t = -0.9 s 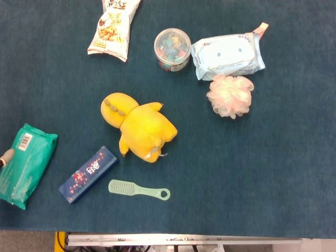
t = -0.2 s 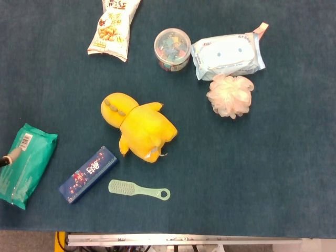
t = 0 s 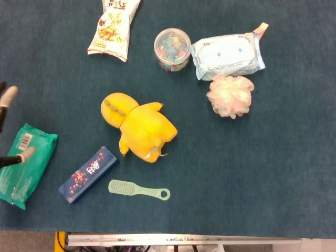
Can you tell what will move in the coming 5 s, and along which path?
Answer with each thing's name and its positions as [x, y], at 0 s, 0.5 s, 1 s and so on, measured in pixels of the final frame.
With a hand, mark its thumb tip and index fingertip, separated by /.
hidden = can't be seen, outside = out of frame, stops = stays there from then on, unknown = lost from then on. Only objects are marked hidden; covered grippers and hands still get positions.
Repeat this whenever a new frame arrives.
five-fingered robot hand: [34, 149]/[15, 88] [77, 155]/[84, 99] [126, 170]/[138, 113] [141, 180]/[158, 127] [150, 185]/[167, 133] [155, 188]/[173, 137] [149, 181]/[165, 130] [149, 178]/[163, 126] [151, 183]/[165, 131] [155, 194]/[171, 141] [158, 204]/[177, 150]

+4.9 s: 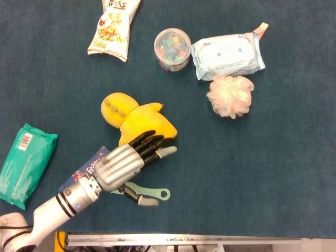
five-fingered robot hand: [158, 203]/[176, 149] [161, 208]/[181, 154] [162, 194]/[179, 140] [165, 183]/[181, 130] [172, 188]/[188, 136] [174, 191]/[192, 138] [173, 189]/[189, 137] [174, 195]/[193, 142] [155, 164]/[164, 108] [90, 131]/[88, 74] [36, 135]/[16, 78]

